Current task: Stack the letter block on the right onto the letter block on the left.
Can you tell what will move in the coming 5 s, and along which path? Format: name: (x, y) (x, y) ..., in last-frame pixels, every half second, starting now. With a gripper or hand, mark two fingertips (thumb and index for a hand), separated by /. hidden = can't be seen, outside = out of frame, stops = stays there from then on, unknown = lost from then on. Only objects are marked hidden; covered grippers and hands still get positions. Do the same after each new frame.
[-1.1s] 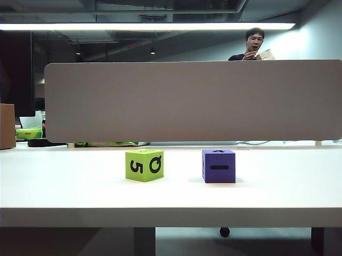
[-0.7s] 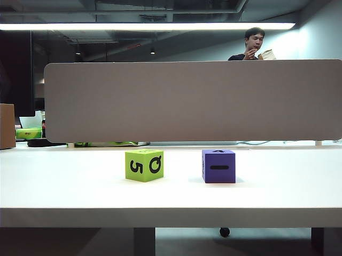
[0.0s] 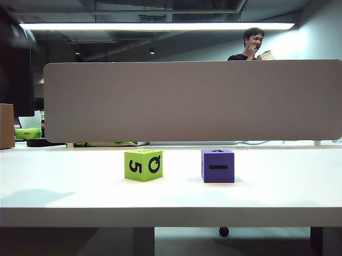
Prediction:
purple letter block: (219, 166) (219, 166) (217, 166) (213, 166) (202, 156) (173, 116) (152, 131) (150, 121) (144, 131) (147, 136) (148, 138)
human hand: (253, 47)/(255, 45) outside outside (253, 52)/(255, 50) (250, 53)/(252, 51) (248, 52)/(250, 50) (234, 53)/(236, 51) outside outside outside outside
robot's left gripper: (30, 39)/(30, 39) (42, 76)/(42, 76) (37, 85)/(37, 85) (37, 84)/(37, 84) (37, 84)/(37, 84) (35, 77)/(35, 77) (28, 51)/(28, 51) (27, 50)/(27, 50) (26, 51)/(26, 51) (25, 52)/(25, 52) (23, 57)/(23, 57)
robot's right gripper: outside/(337, 1) (211, 101)/(240, 109) (206, 141)/(239, 143) (197, 157)/(231, 160) (194, 160)/(218, 161) (159, 104)/(178, 108) (143, 125)/(163, 127) (143, 116)/(160, 114) (137, 127)/(153, 125) (139, 132)/(162, 127) (130, 90)/(148, 86)

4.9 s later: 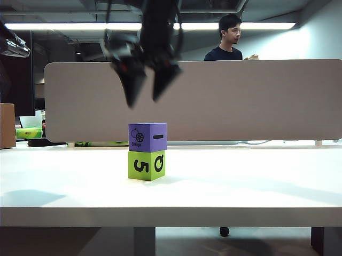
robot's left gripper: (24, 54)/(24, 54) (7, 58)/(7, 58) outside outside outside outside outside outside outside outside outside
robot's right gripper: (135, 109)/(158, 101) (118, 11)/(119, 11) outside outside outside outside outside outside outside stops

